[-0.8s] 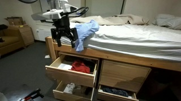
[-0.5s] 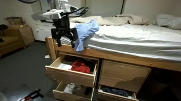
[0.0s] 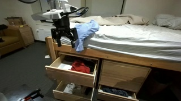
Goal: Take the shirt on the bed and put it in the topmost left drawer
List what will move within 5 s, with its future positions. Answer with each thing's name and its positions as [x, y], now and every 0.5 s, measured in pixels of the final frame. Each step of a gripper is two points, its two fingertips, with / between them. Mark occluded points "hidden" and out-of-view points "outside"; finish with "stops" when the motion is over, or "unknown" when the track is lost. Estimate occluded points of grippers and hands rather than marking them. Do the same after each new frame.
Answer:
black two-finger gripper: [60, 47]/[73, 48] [65, 44]/[78, 45] [67, 40]/[80, 42] [68, 37]/[80, 40] [70, 33]/[80, 37] [61, 28]/[72, 30] [67, 26]/[76, 26] [70, 24]/[78, 24] [73, 30]/[79, 29] [77, 33]/[79, 32] [78, 34]/[79, 34]

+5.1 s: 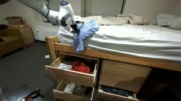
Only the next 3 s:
light blue shirt: [84, 33] [85, 34] [84, 36] [81, 40] [76, 48] [69, 59] [64, 65]
black two-finger gripper: [78, 35]/[79, 34] [78, 36]/[79, 36] [76, 40]/[77, 39] [70, 43]/[72, 43] [65, 43]/[67, 43] [62, 41]/[64, 41] [59, 40]/[62, 39]

